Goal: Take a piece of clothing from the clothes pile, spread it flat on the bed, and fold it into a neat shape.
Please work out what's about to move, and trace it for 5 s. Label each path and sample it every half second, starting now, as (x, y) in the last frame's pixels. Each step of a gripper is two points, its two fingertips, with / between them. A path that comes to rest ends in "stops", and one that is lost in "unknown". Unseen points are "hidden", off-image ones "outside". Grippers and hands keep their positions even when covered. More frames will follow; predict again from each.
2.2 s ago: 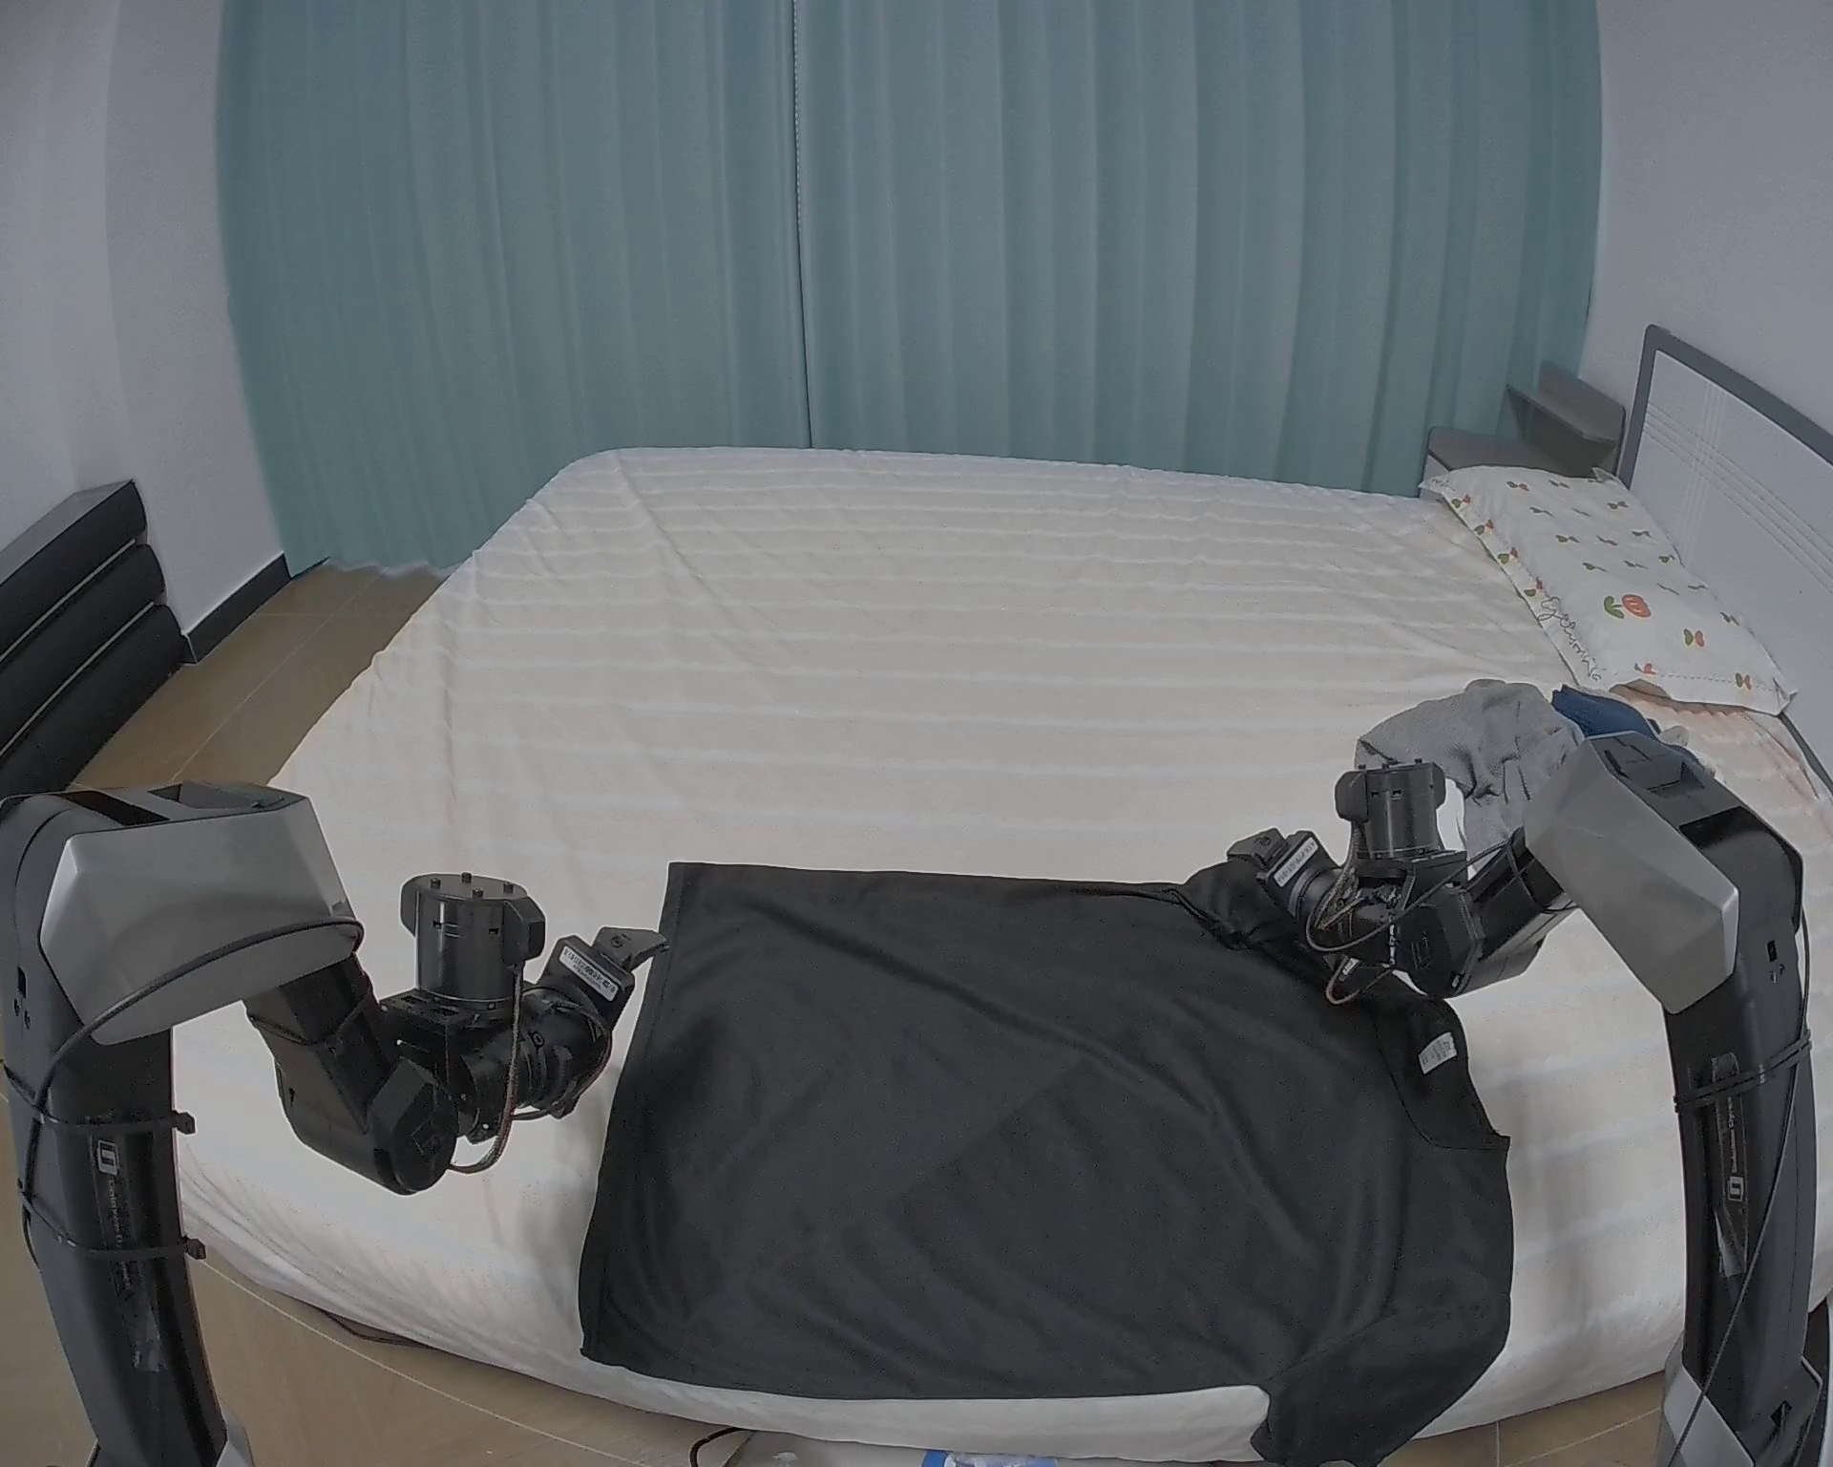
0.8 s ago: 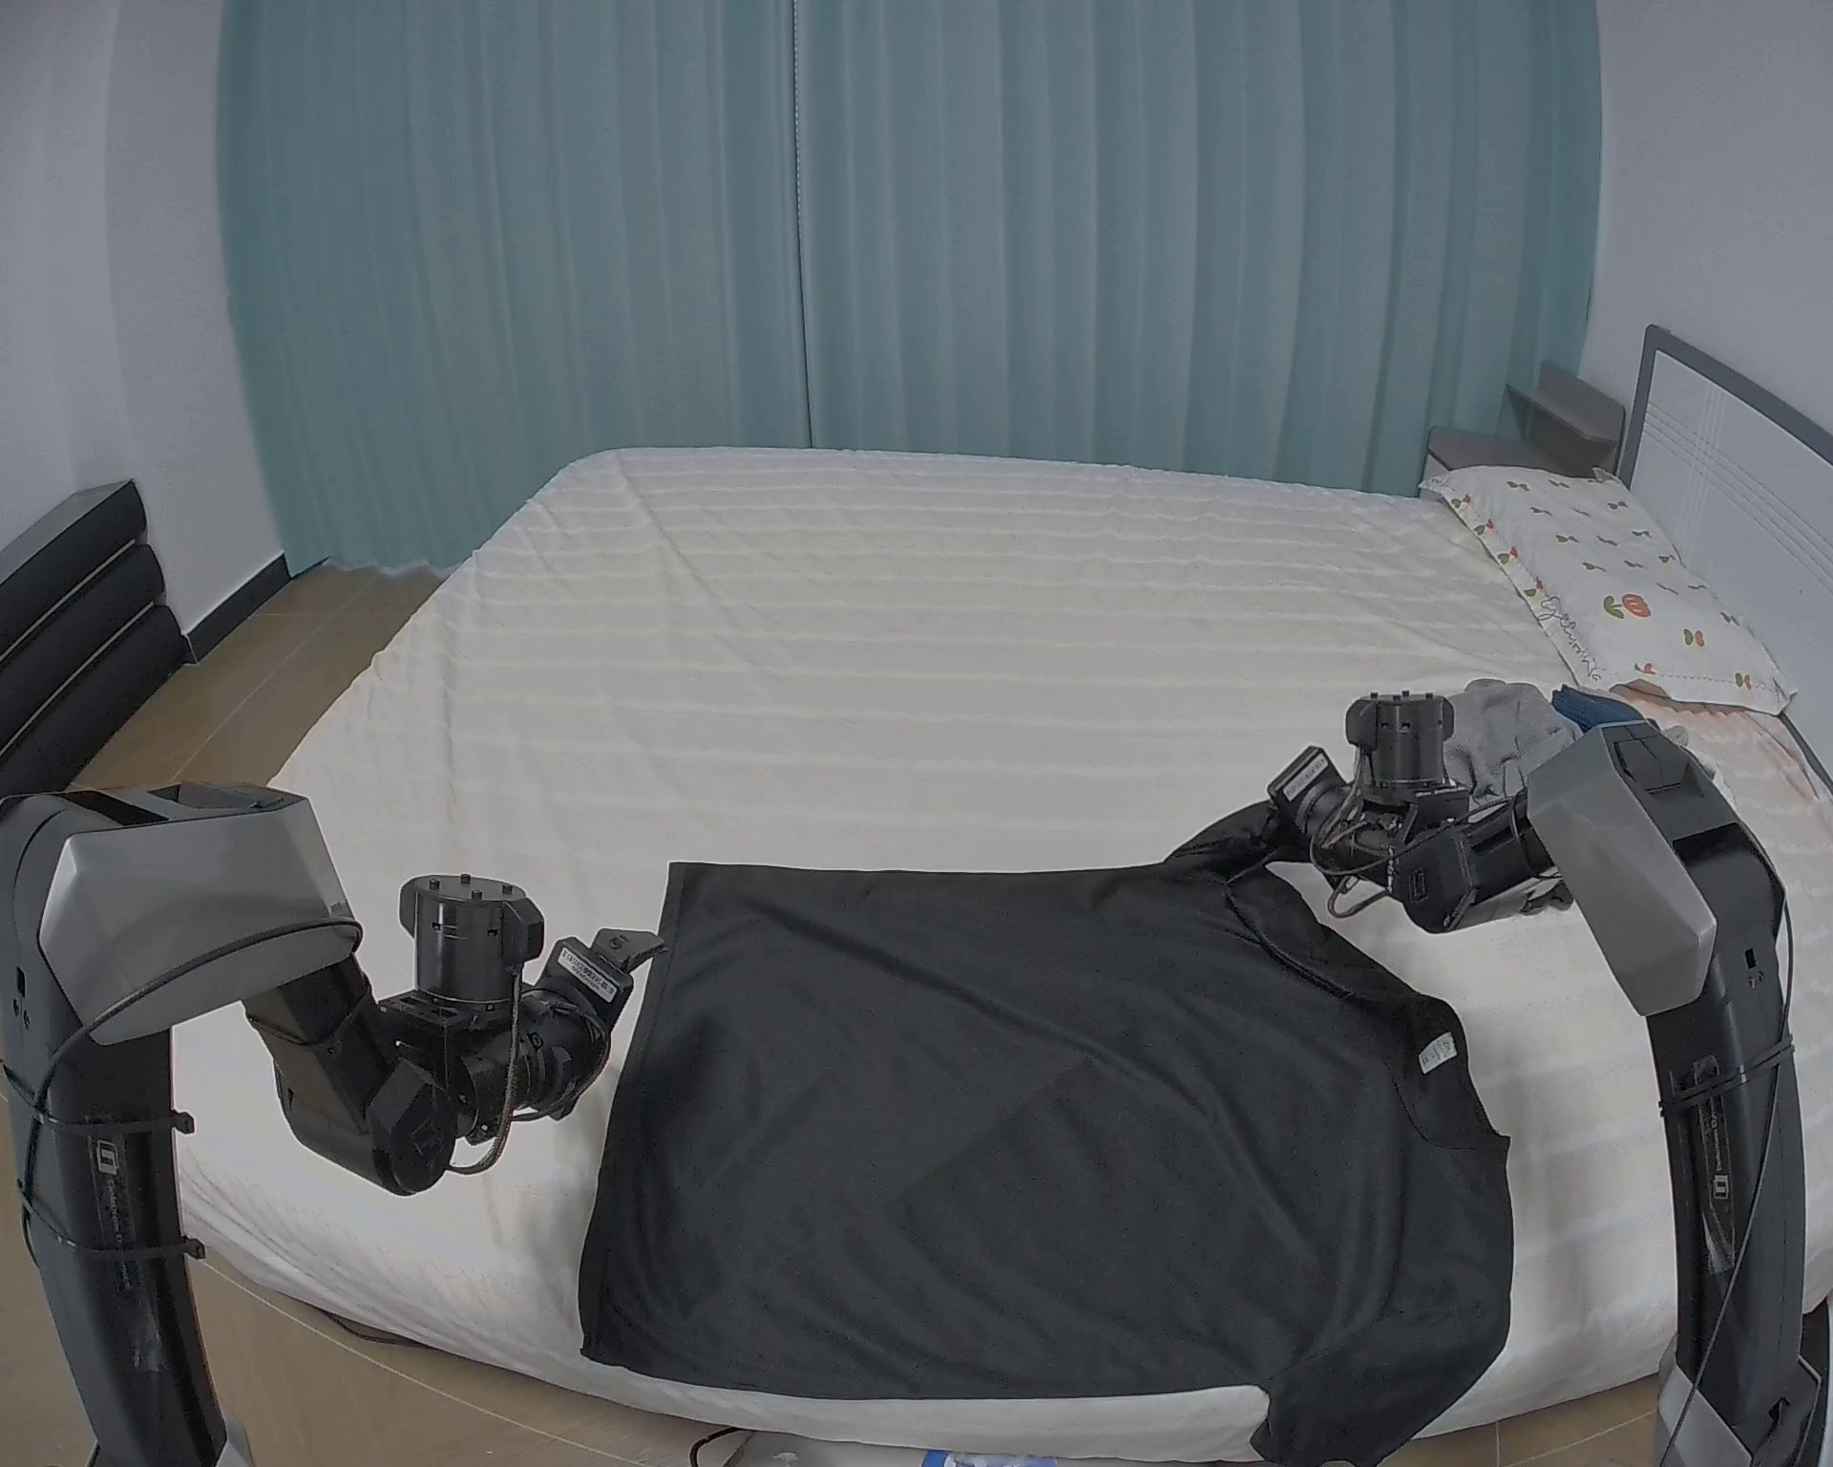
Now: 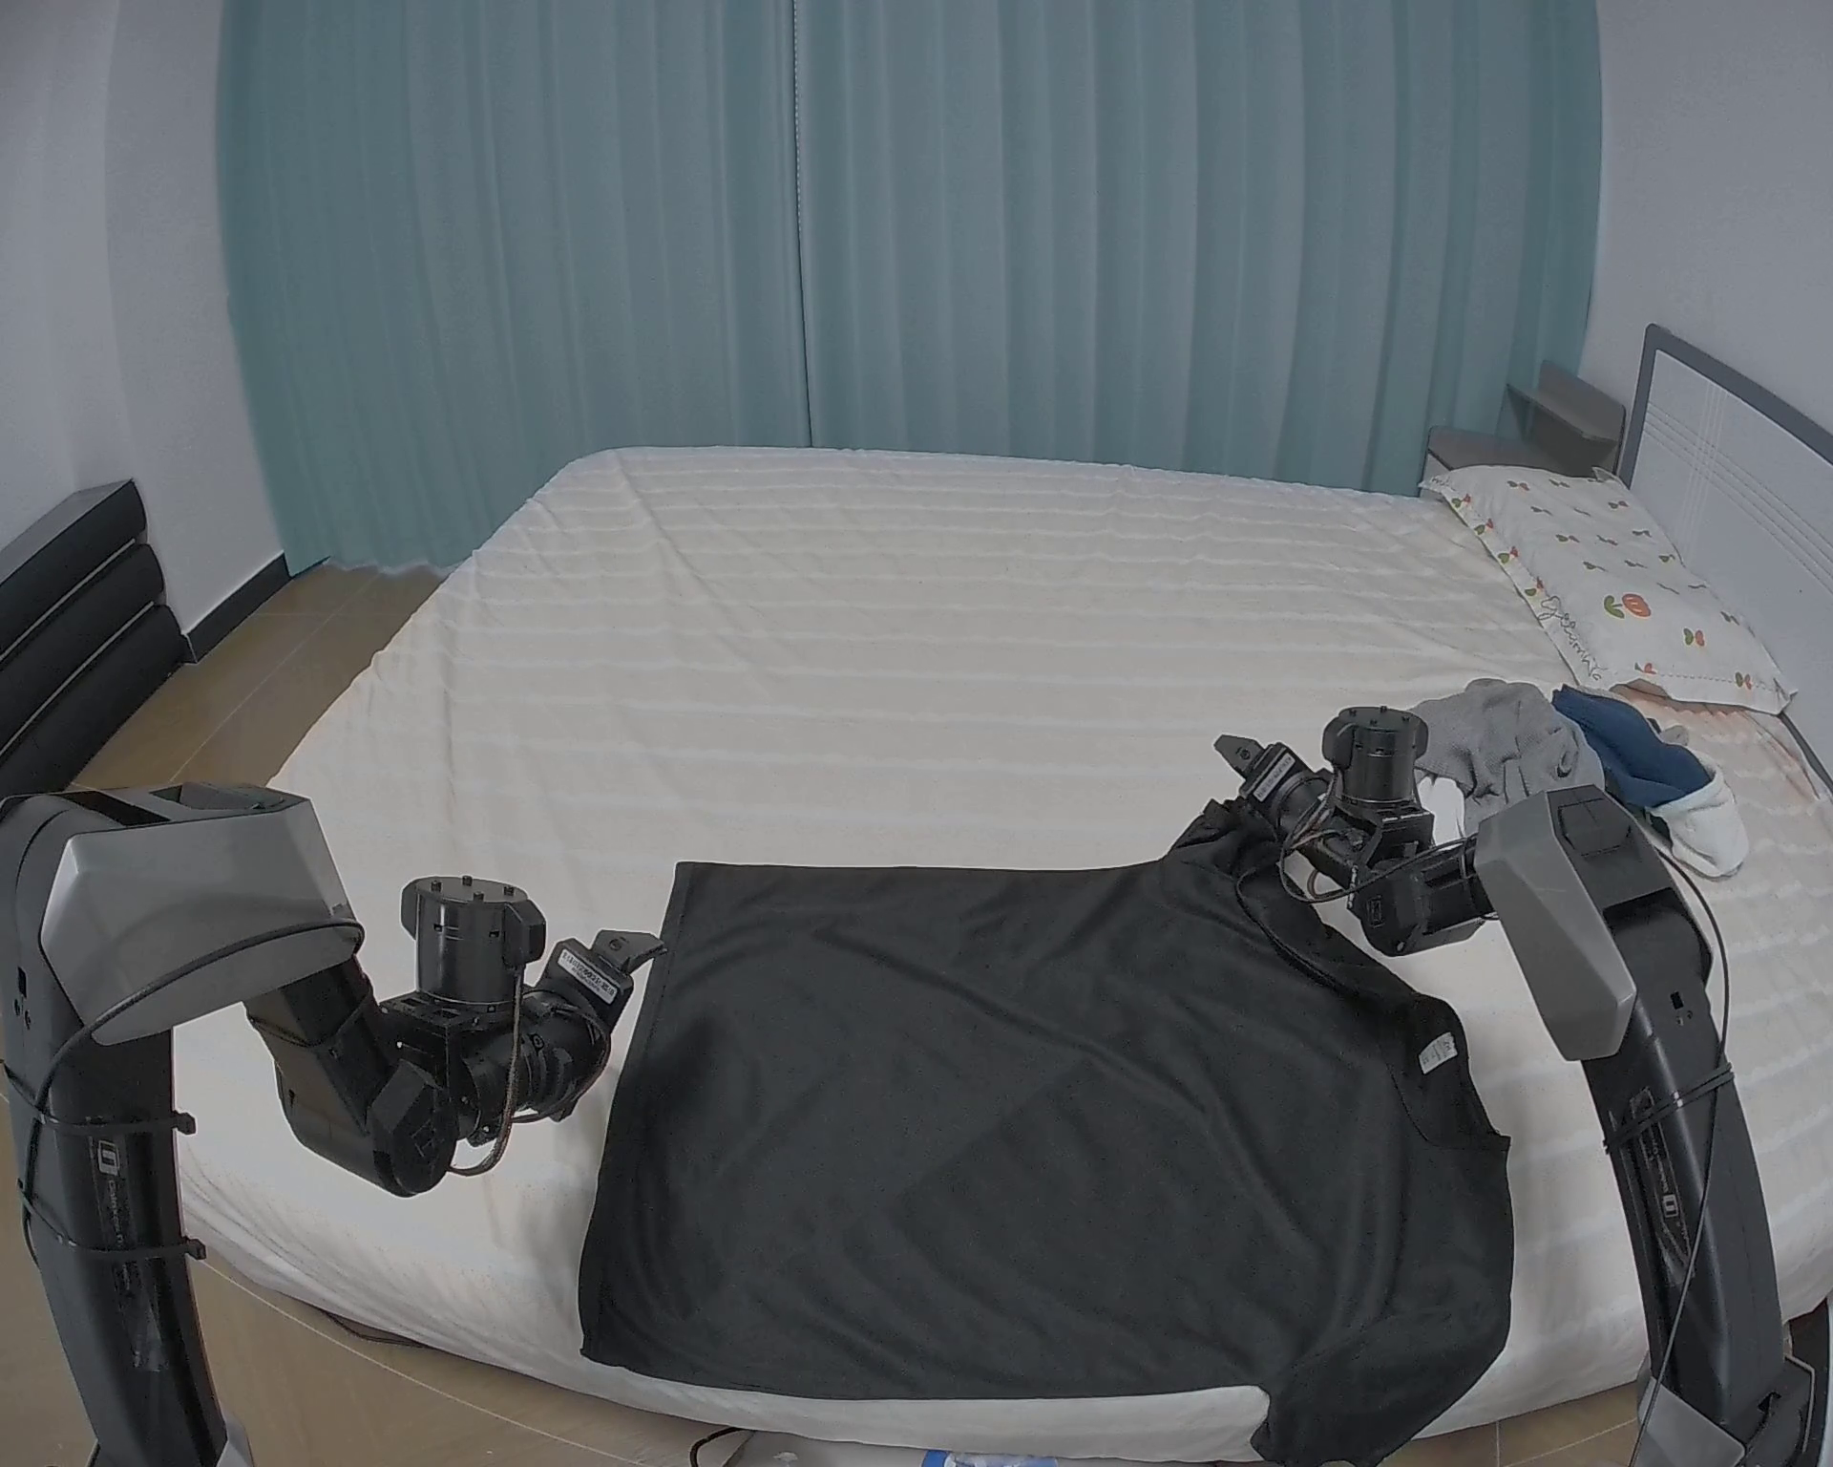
robot's left gripper: (602, 1050)/(657, 944) (602, 1051)/(657, 945) (602, 1051)/(657, 945) (602, 1051)/(657, 946) (602, 1052)/(657, 946) (602, 1052)/(657, 946) (602, 1052)/(657, 946) (602, 1052)/(657, 946) (603, 1052)/(658, 947) (603, 1052)/(658, 947) (610, 1002)/(661, 895)
robot's right gripper: (1234, 732)/(1299, 796) (1277, 786)/(1342, 855) (1216, 851)/(1286, 926) (1214, 881)/(1286, 953) (1334, 804)/(1393, 880) (1327, 782)/(1386, 855) (1260, 814)/(1341, 845) (1304, 826)/(1313, 829) (1350, 773)/(1354, 776) (1319, 770)/(1367, 796) (1331, 797)/(1400, 843)

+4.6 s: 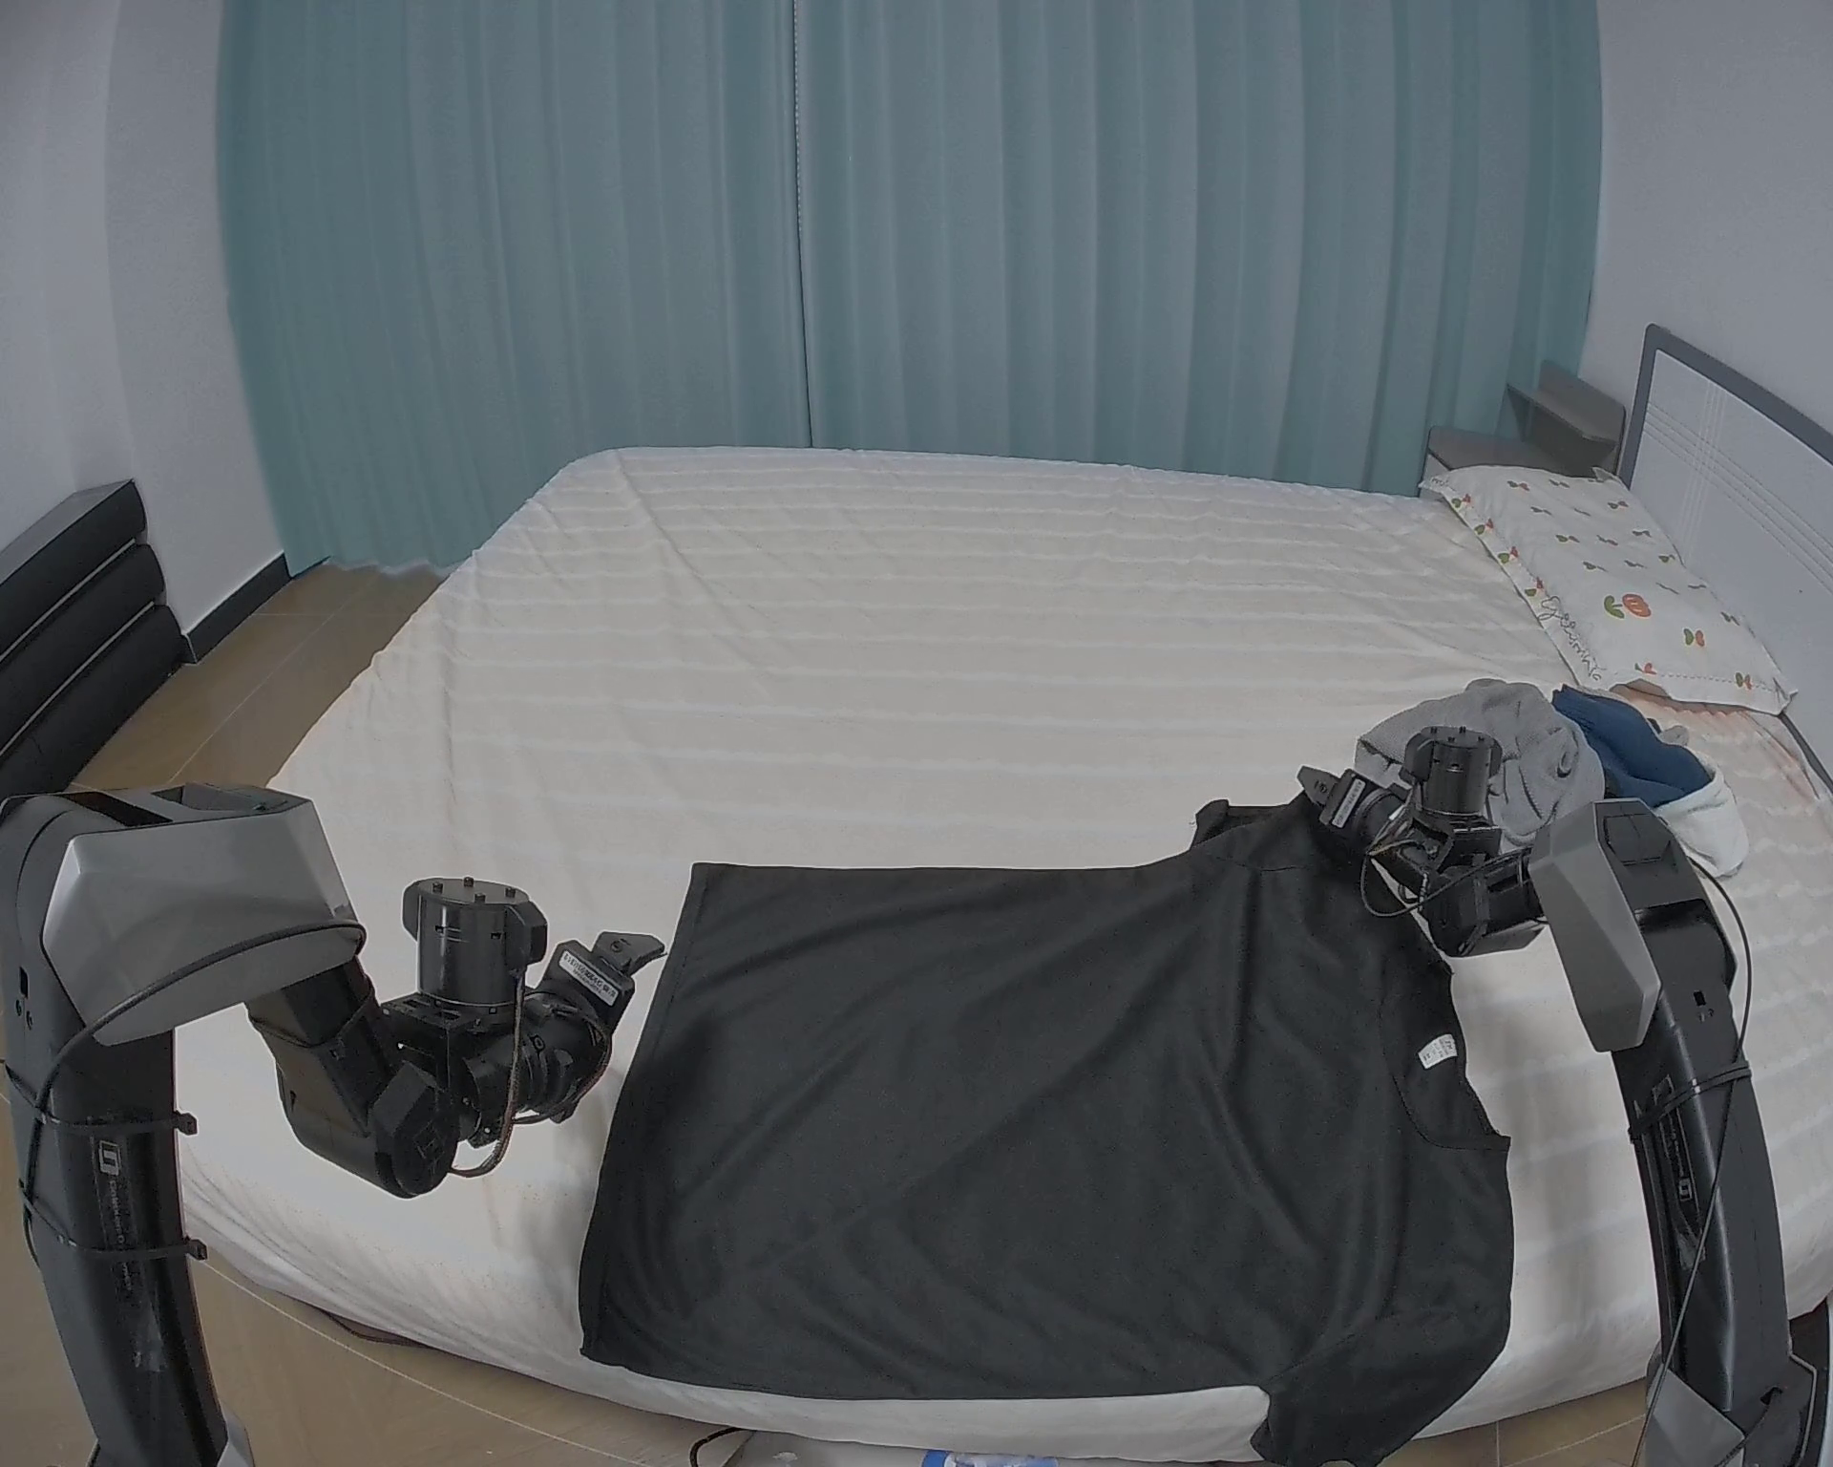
robot's left gripper: (603, 1052)/(658, 946) (613, 979)/(665, 872) (652, 881)/(715, 793) (667, 899)/(737, 824) (716, 877)/(732, 861) (676, 839)/(680, 835) (669, 844)/(673, 840) (652, 846)/(655, 842) (628, 879)/(681, 819) (598, 923)/(667, 845) (566, 1048)/(638, 961)
robot's right gripper: (1314, 764)/(1383, 802) (1336, 800)/(1405, 846) (1345, 808)/(1413, 856) (1346, 810)/(1412, 861) (1343, 812)/(1409, 863) (1314, 803)/(1380, 850) (1351, 769)/(1354, 771) (1341, 762)/(1344, 765) (1310, 758)/(1373, 800) (1350, 789)/(1417, 839) (1409, 881)/(1473, 953)

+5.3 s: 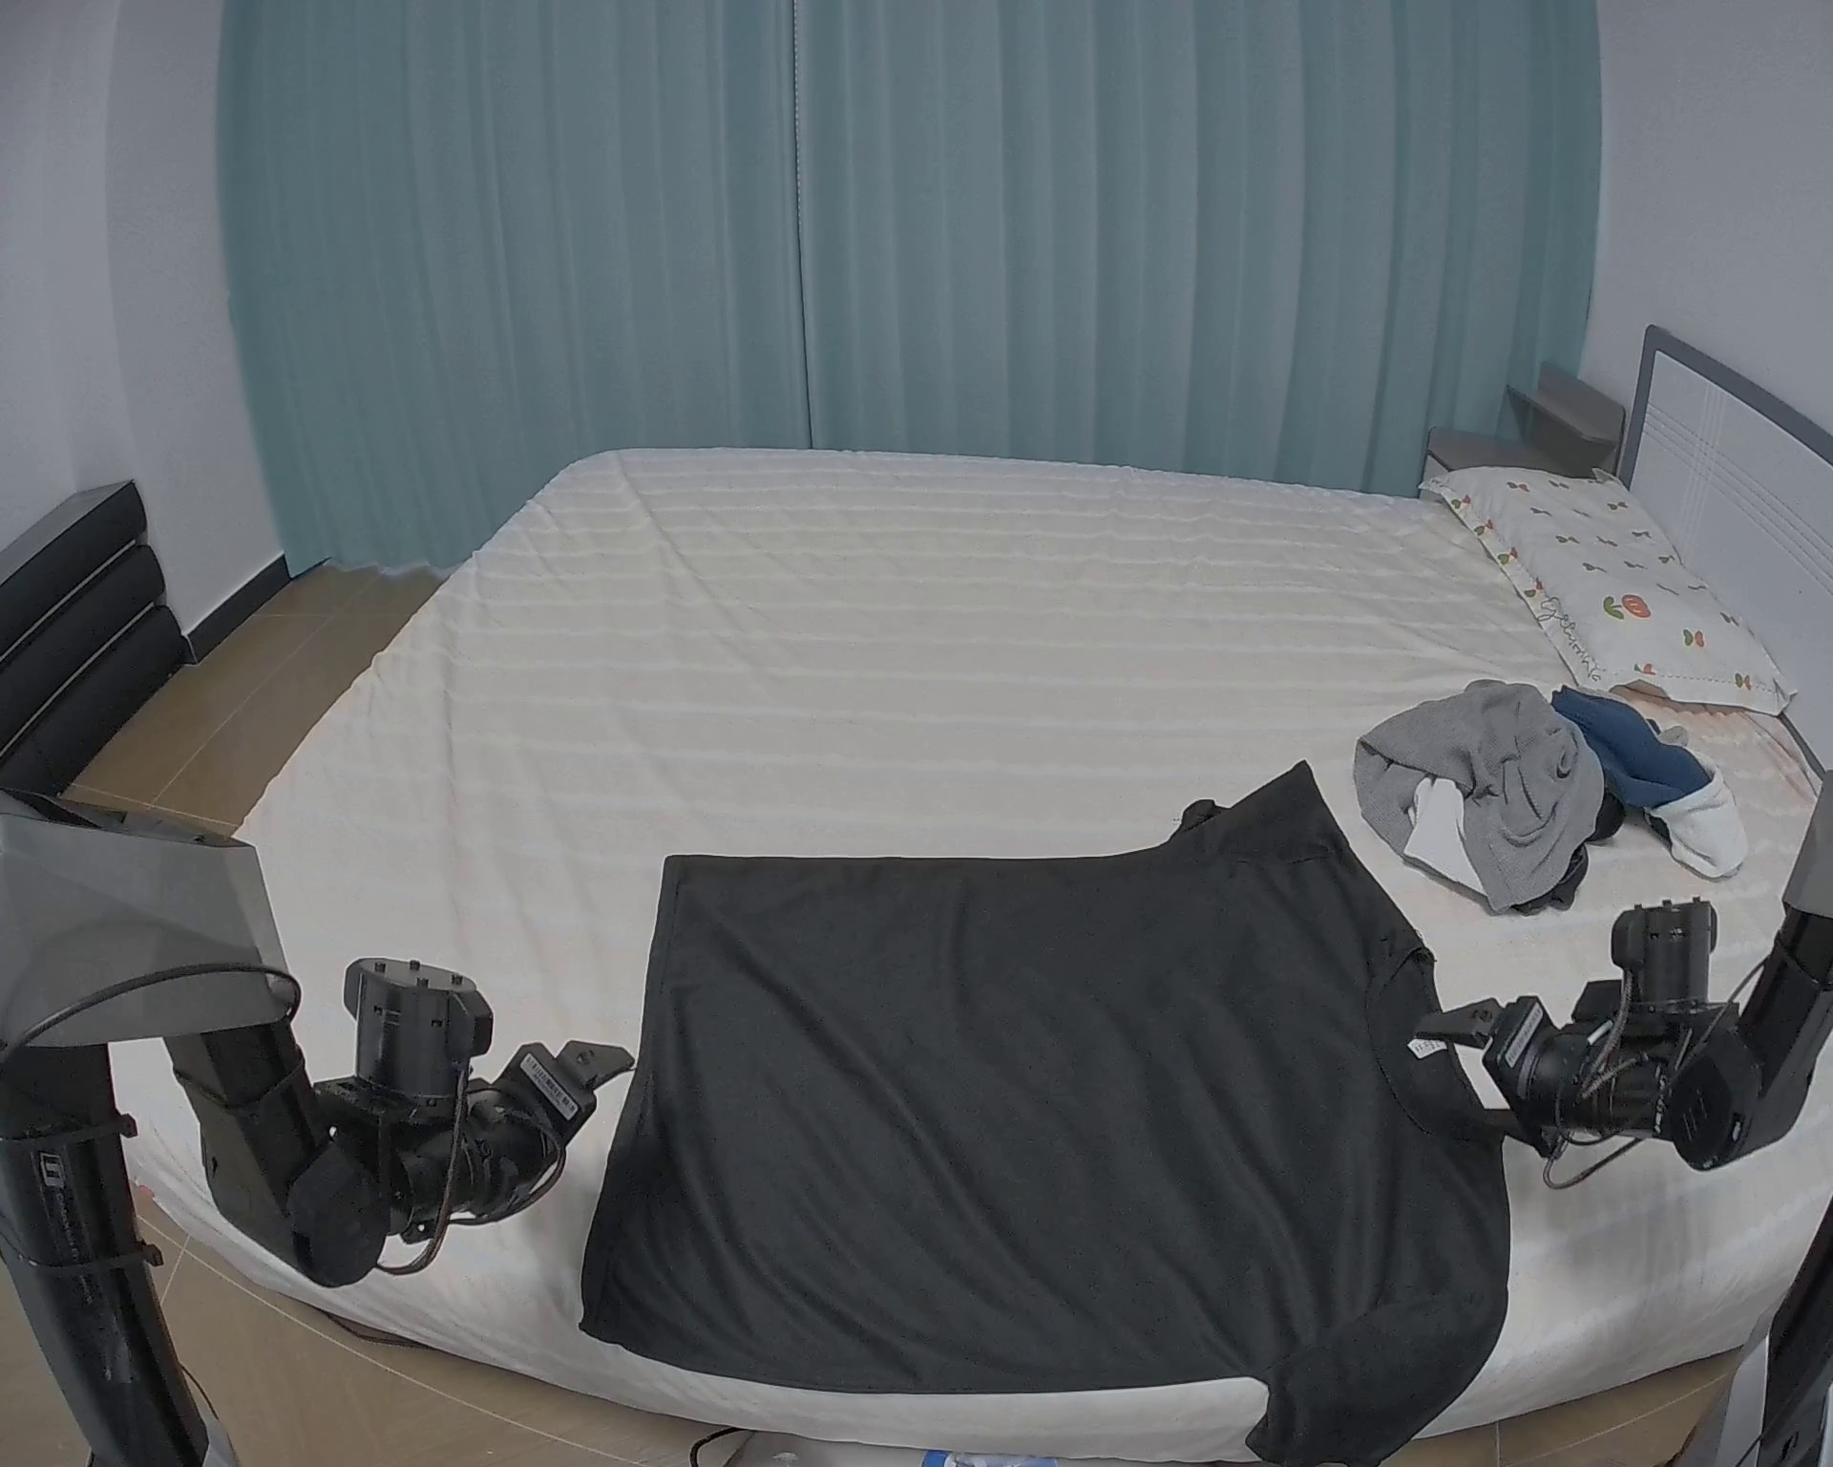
black t-shirt: (1057, 1115) (1057, 1063) (1051, 997) (1040, 994) (1009, 1004) (997, 1009) stops
robot's left gripper: (553, 1150)/(627, 1059) (555, 1202)/(632, 1111) (567, 1189)/(635, 1090) (584, 1185)/(652, 1085) (542, 1176)/(632, 1108) (515, 1181)/(610, 1130) (529, 1175)/(628, 1132) (564, 1167)/(570, 1164) (524, 1163)/(530, 1160) stops
robot's right gripper: (1427, 1018)/(1484, 1100) (1433, 1046)/(1473, 1138) (1431, 1061)/(1471, 1151) (1424, 1070)/(1466, 1159) (1416, 1083)/(1461, 1170) (1407, 1095)/(1454, 1179) (1410, 1069)/(1454, 1151) (1406, 1094)/(1450, 1173) (1417, 1100)/(1468, 1169) (1361, 1097)/(1422, 1157) (1380, 1055)/(1384, 1059)

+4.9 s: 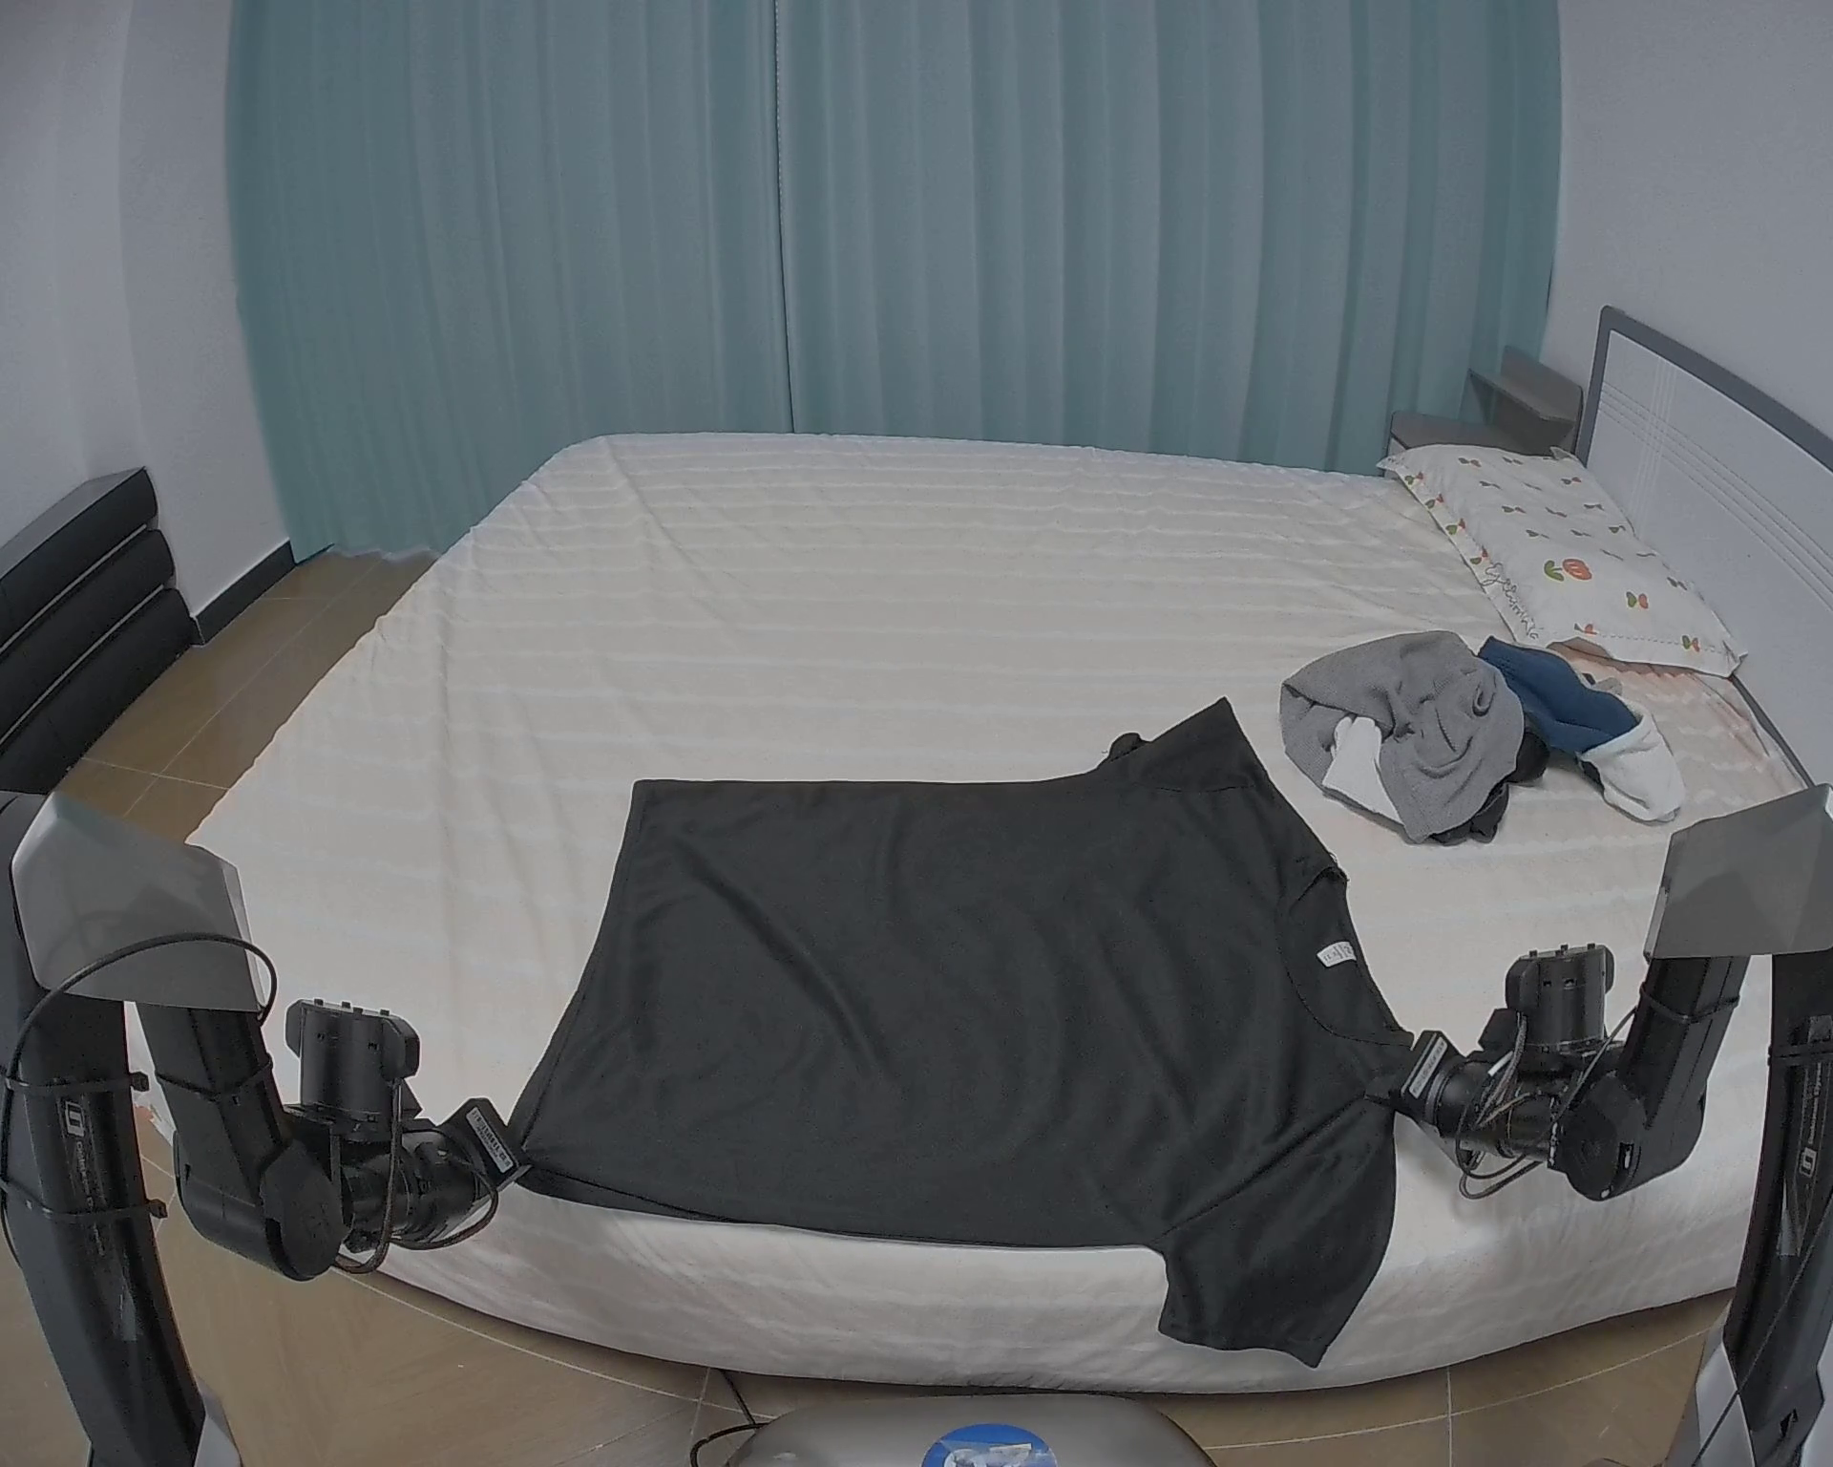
black t-shirt: (985, 1006) (982, 991) (982, 991) (982, 991) (982, 991) (989, 1001) (993, 1016) (992, 1046) (988, 1075) (982, 1092) (986, 1067)
robot's left gripper: (517, 1159)/(521, 1156) (516, 1159)/(521, 1155) (516, 1159)/(521, 1155) (516, 1160)/(521, 1156) (516, 1159)/(521, 1156) (516, 1160)/(521, 1156) (500, 1165)/(505, 1162) (476, 1199)/(482, 1197) (451, 1245)/(457, 1245) (444, 1260)/(451, 1260) (469, 1112)/(474, 1108)
robot's right gripper: (1378, 1078)/(1382, 1082) (1367, 1014)/(1387, 1036) (1364, 1061)/(1429, 1120) (1306, 1126)/(1380, 1171) (1334, 1152)/(1361, 1166) (1392, 1188)/(1396, 1190) (1426, 1232)/(1430, 1233) (1437, 1284)/(1441, 1286) (1454, 1326)/(1458, 1327) (1468, 1297)/(1472, 1298) (1465, 1136)/(1469, 1137)

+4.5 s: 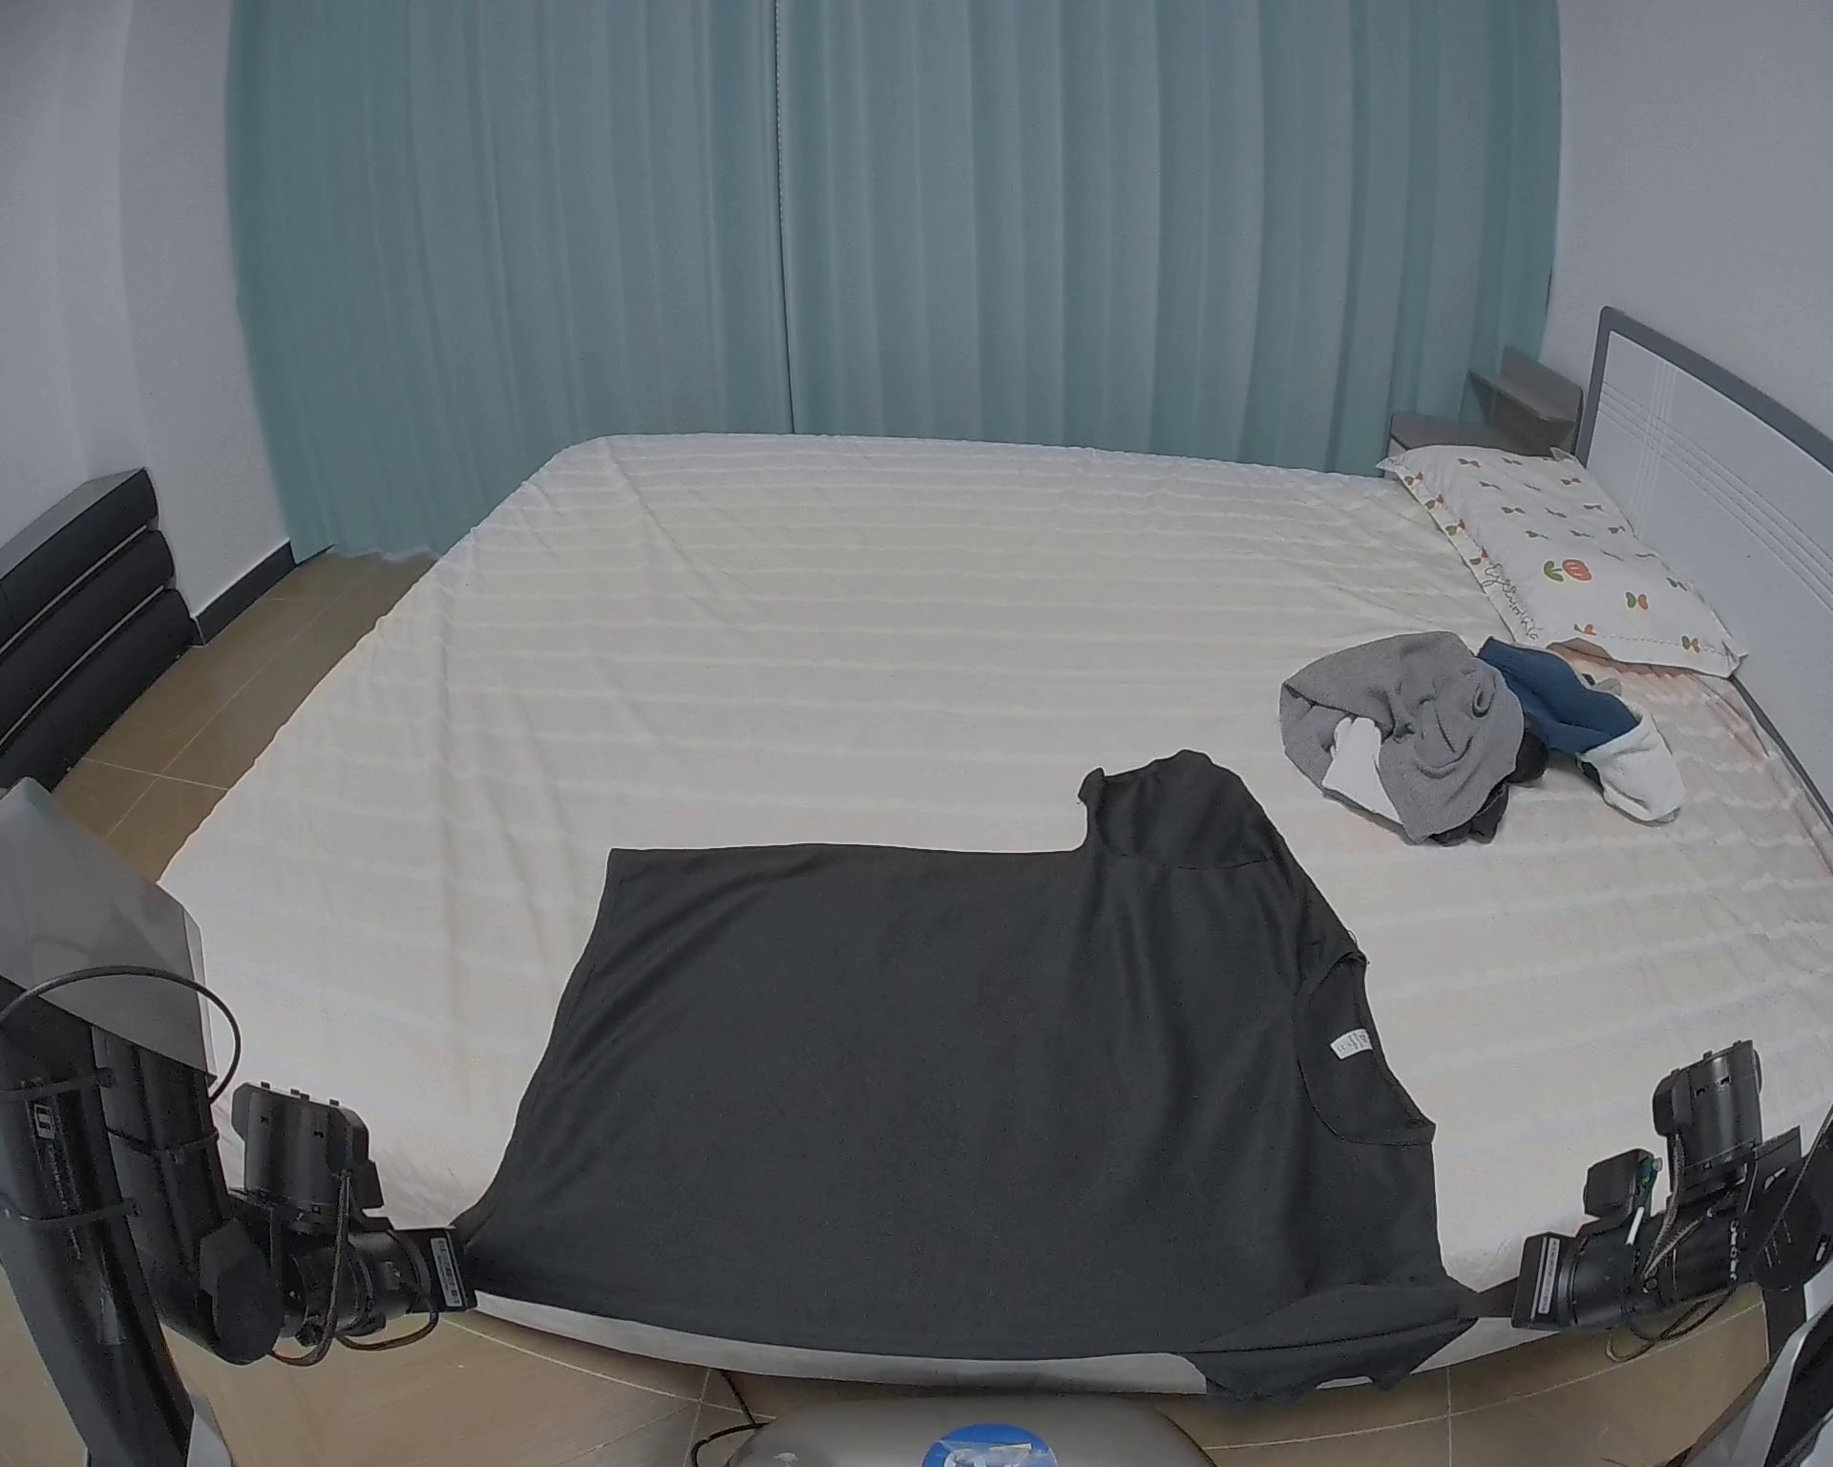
black t-shirt: (982, 1092) (986, 1067) (989, 1043) (991, 1029) (995, 1035) (994, 1033) (993, 1030) (991, 1029) (991, 1029) (991, 1032) (991, 1057)
robot's left gripper: (444, 1260)/(451, 1260) (469, 1112)/(474, 1108) (492, 1071)/(496, 1066) (489, 1035)/(493, 1030) (455, 1093)/(460, 1089) (472, 1046)/(477, 1042) (518, 1017)/(523, 1014) (538, 1022)/(543, 1019) (509, 1048)/(578, 969) (474, 1024)/(531, 932) (484, 1040)/(540, 945)
robot's right gripper: (1468, 1297)/(1472, 1298) (1465, 1136)/(1469, 1137) (1457, 1084)/(1461, 1086) (1451, 1057)/(1455, 1060) (1488, 1161)/(1493, 1162) (1476, 1100)/(1481, 1101) (1411, 1055)/(1416, 1057) (1380, 1037)/(1384, 1040) (1342, 1002)/(1419, 1058) (1350, 995)/(1408, 1090) (1330, 1023)/(1386, 1112)

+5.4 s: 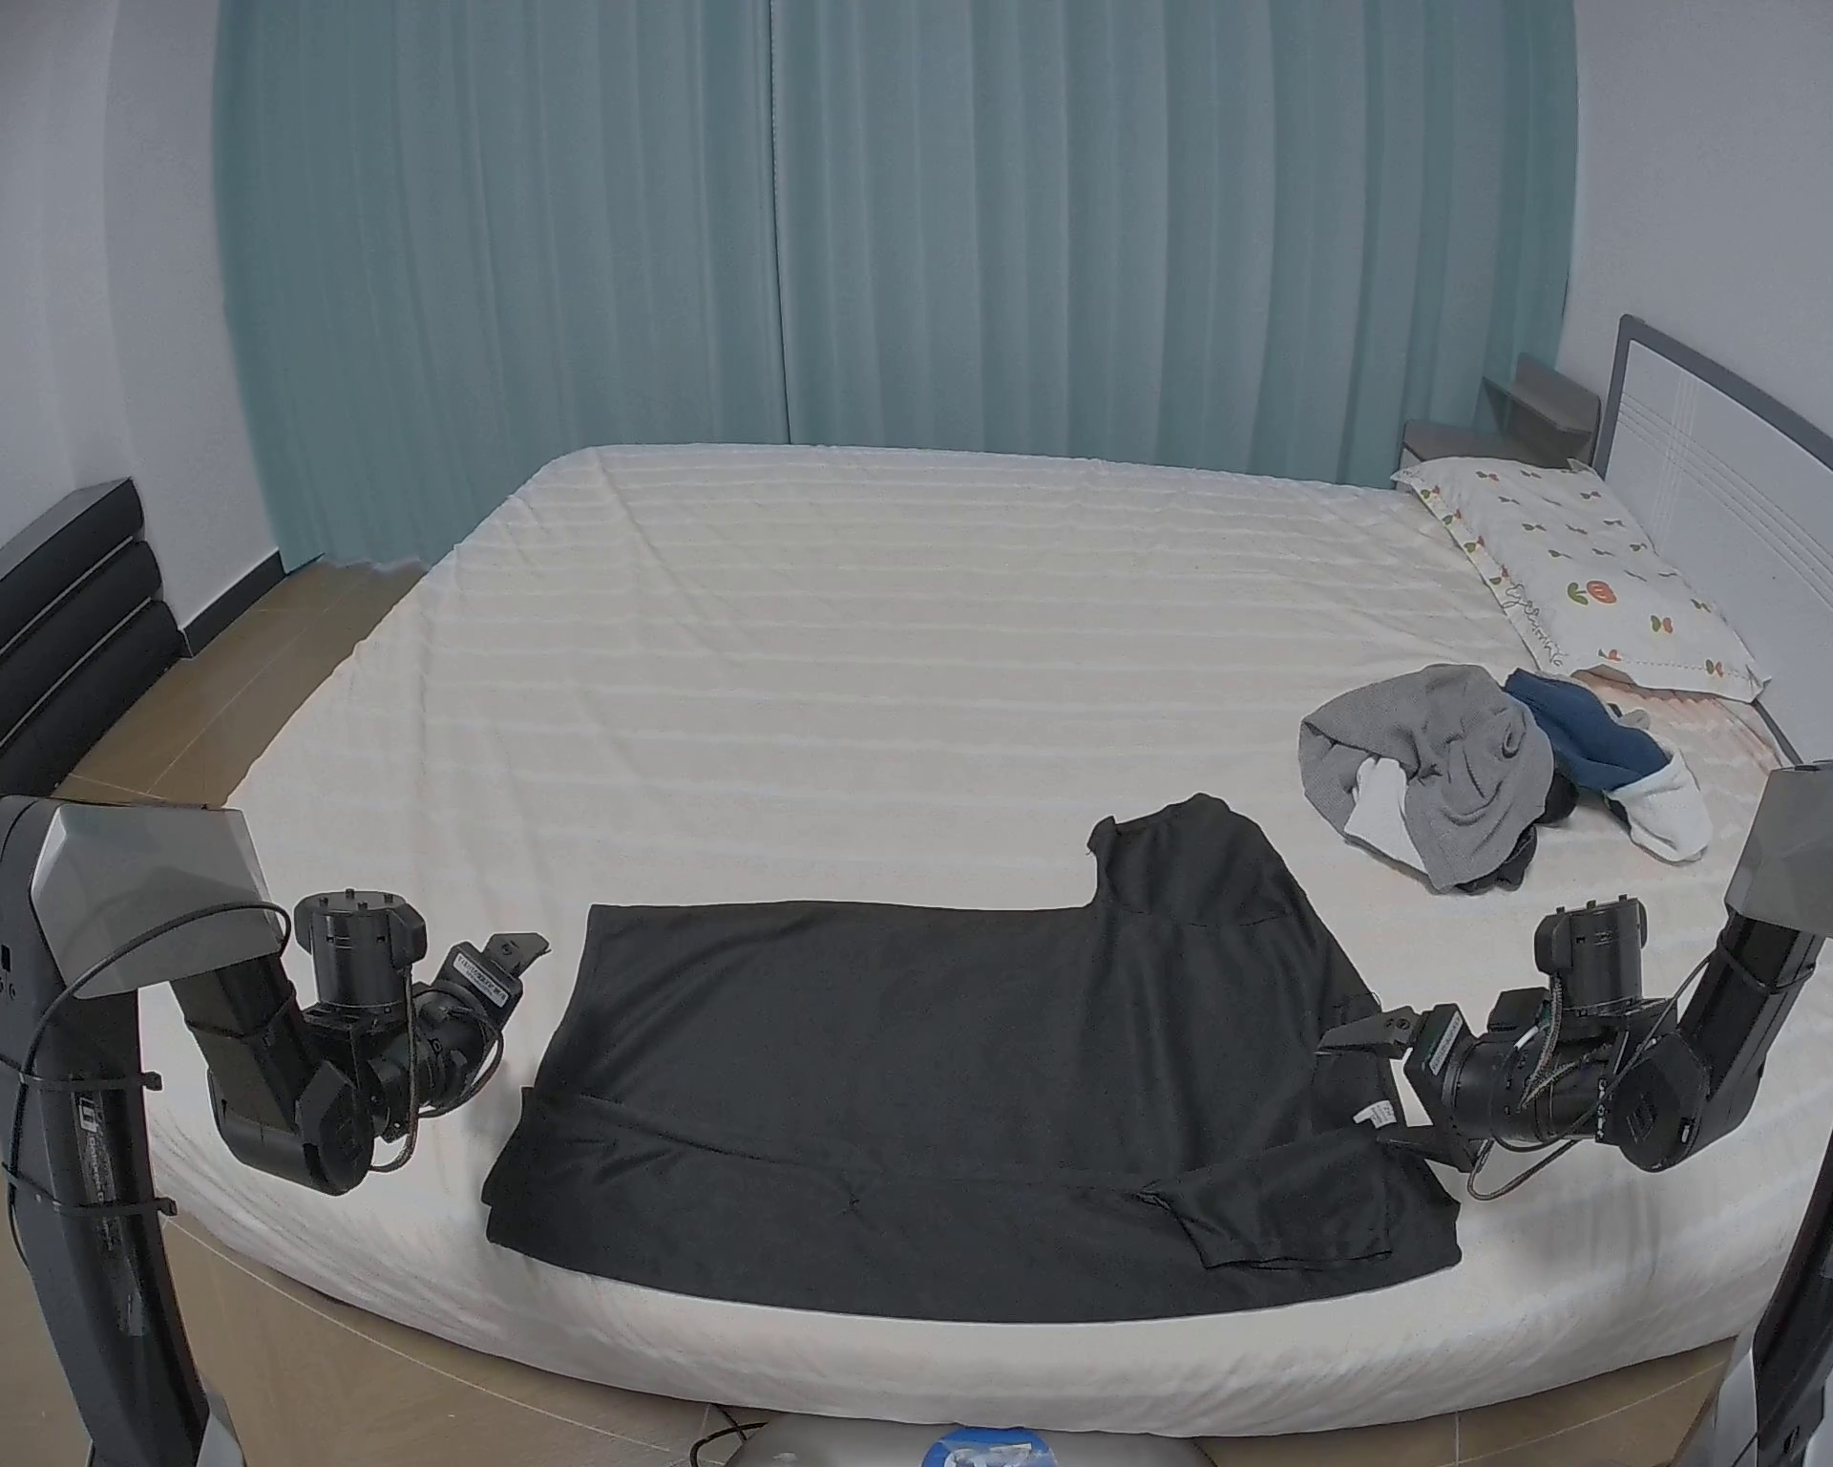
black t-shirt: (991, 1100) (974, 1109) (963, 1121) (952, 1133) stops
robot's left gripper: (484, 1038)/(539, 943) (494, 1044)/(551, 949) (483, 1036)/(539, 940) (492, 1016)/(555, 925) (482, 937)/(564, 877) (537, 942)/(622, 896) (534, 946)/(620, 901) (573, 928)/(583, 921) (558, 898)/(562, 894) (555, 912)/(559, 907) (553, 921)/(557, 917)
robot's right gripper: (1329, 1032)/(1385, 1121) (1329, 1032)/(1386, 1120) (1329, 1034)/(1386, 1122) (1328, 1035)/(1385, 1123) (1327, 1033)/(1381, 1120) (1323, 1046)/(1376, 1130) (1322, 1053)/(1374, 1137) (1317, 1053)/(1370, 1136) (1302, 994)/(1358, 1075) (1251, 838)/(1319, 916) (1216, 819)/(1294, 873)

